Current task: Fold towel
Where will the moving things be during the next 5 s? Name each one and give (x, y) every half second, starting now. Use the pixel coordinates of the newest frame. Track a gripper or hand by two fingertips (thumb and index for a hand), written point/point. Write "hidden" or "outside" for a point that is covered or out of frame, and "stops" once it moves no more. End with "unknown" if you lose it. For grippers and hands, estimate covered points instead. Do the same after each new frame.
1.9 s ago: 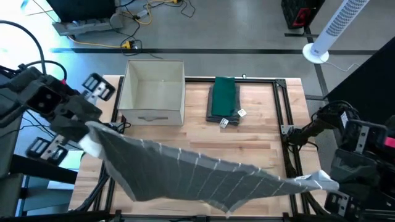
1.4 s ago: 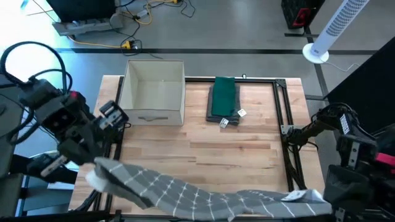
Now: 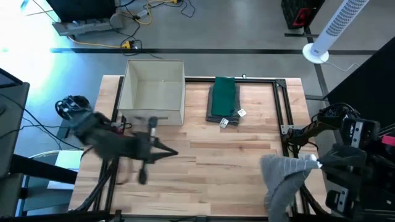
gray checkered towel: (284, 184) (265, 167) (247, 150) (242, 145) (241, 146) (241, 146) (240, 146) (240, 146) (226, 144) (202, 142) (180, 139)
left gripper: (178, 152)/(178, 154) (193, 146)/(193, 150) (208, 141)/(208, 146) (213, 143)/(213, 151) (210, 142)/(213, 151) (213, 145)/(216, 153) (216, 147)/(220, 153) (217, 143)/(218, 145) (180, 128)/(181, 130) (130, 118)/(130, 120) (94, 105)/(92, 108)
right gripper: (317, 161)/(318, 163) (294, 125)/(294, 127) (271, 89)/(270, 91) (263, 74)/(262, 76) (261, 73)/(260, 75) (261, 73)/(260, 75) (261, 74)/(260, 75) (261, 74)/(260, 76) (263, 79)/(261, 81) (268, 104)/(267, 106) (278, 133)/(277, 135)

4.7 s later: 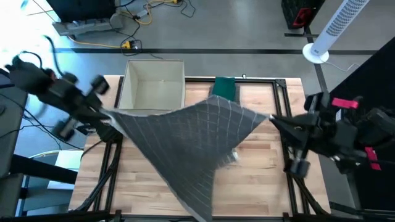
gray checkered towel: (192, 142) (172, 136) (185, 162) (184, 175) (193, 177) (196, 164) (179, 145) (165, 135) (170, 161) (188, 192) (187, 186)
left gripper: (110, 115)/(109, 118) (83, 99)/(81, 102) (80, 131)/(78, 134) (79, 138)/(78, 142) (109, 138)/(109, 141) (139, 117)/(139, 119) (129, 115)/(129, 118) (89, 112)/(88, 115) (72, 122)/(71, 125) (80, 168)/(79, 171) (95, 160)/(93, 163)
right gripper: (271, 116)/(270, 118) (283, 144)/(283, 147) (317, 181)/(317, 184) (328, 194)/(328, 197) (299, 160)/(298, 163) (251, 113)/(249, 115) (238, 116)/(237, 119) (268, 147)/(267, 149) (327, 189)/(326, 192) (360, 214)/(360, 217) (324, 191)/(324, 194)

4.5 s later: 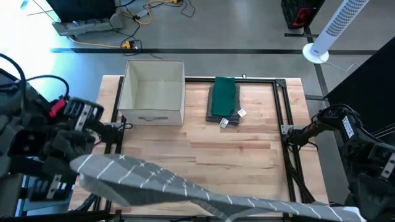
gray checkered towel: (188, 192) (187, 186) (186, 180) (191, 180) (207, 189) (213, 198) (212, 199) (213, 181) (202, 164) (196, 156) (195, 154)
left gripper: (80, 168)/(79, 171) (95, 160)/(93, 163) (109, 153)/(108, 156) (113, 148)/(112, 150) (109, 156)/(108, 159) (114, 177)/(113, 181) (135, 173)/(134, 176) (164, 136)/(163, 138) (170, 107)/(170, 109) (166, 105)/(165, 107) (155, 113)/(154, 115)
right gripper: (360, 214)/(360, 217) (324, 191)/(324, 194) (288, 168)/(288, 171) (290, 179)/(290, 182) (327, 215)/(326, 218) outside outside (272, 137)/(271, 139) (250, 120)/(248, 122) (240, 120)/(239, 122) (236, 121)/(236, 123)

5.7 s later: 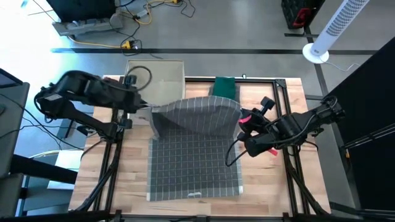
gray checkered towel: (195, 149) (194, 160) (194, 162) (194, 163) (194, 164) (194, 164) (195, 165) (199, 168) (206, 174) (207, 176) (208, 178)
left gripper: (150, 105)/(149, 107) (143, 139)/(142, 141) (154, 165)/(153, 167) (154, 181)/(153, 183) (151, 191)/(149, 192) (152, 191)/(151, 192) (154, 191)/(152, 192) (156, 191)/(154, 192) (160, 190)/(158, 191) (163, 183)/(161, 185) (166, 177)/(164, 178)
right gripper: (240, 109)/(239, 111) (236, 126)/(235, 128) (227, 147)/(234, 159) (225, 165)/(233, 174) (225, 169)/(234, 179) (226, 159)/(232, 167) (227, 149)/(229, 156) (231, 149)/(231, 155) (237, 162)/(237, 168) (231, 162)/(232, 168) (225, 161)/(227, 168)

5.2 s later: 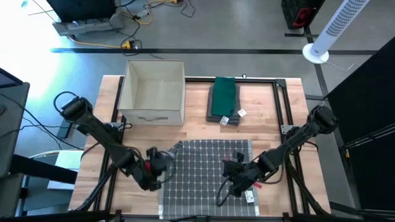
gray checkered towel: (209, 179) (209, 179) (209, 179) (209, 179) (209, 178) (205, 176) (197, 172) (196, 173) (199, 176) stops
left gripper: (167, 175)/(165, 176) (170, 160)/(168, 162) (175, 149)/(172, 152) (177, 148)/(174, 150) (179, 146)/(177, 148) (172, 144)/(170, 146) (168, 138)/(166, 140) (171, 134)/(170, 137) (169, 141)/(168, 144) (169, 142)/(168, 144) (172, 140)/(170, 142)
right gripper: (223, 161)/(225, 168) (215, 170)/(217, 176) (214, 170)/(217, 176) (214, 170)/(217, 177) (214, 171)/(217, 177) (213, 171)/(217, 177) (213, 170)/(217, 176) (217, 171)/(220, 179) stops

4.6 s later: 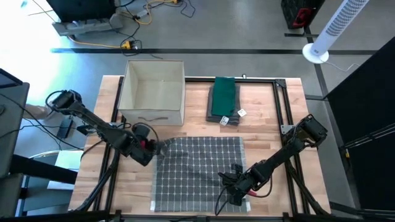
left gripper: (169, 142)/(168, 144) (173, 139)/(171, 142) (172, 141)/(171, 142) (174, 138)/(173, 139) (173, 139)/(172, 141) (156, 146)/(155, 147) stops
right gripper: (218, 173)/(222, 181) (218, 173)/(222, 181) (218, 173)/(222, 181) (218, 173)/(222, 181) (218, 173)/(222, 181) (218, 173)/(222, 181) (220, 158)/(223, 166) (223, 142)/(224, 152) (228, 132)/(227, 140) (232, 124)/(230, 131) (234, 123)/(234, 129)
human hand: outside (28, 43)/(25, 47) (12, 27)/(9, 30) outside outside outside outside outside outside outside (86, 49)/(90, 57)

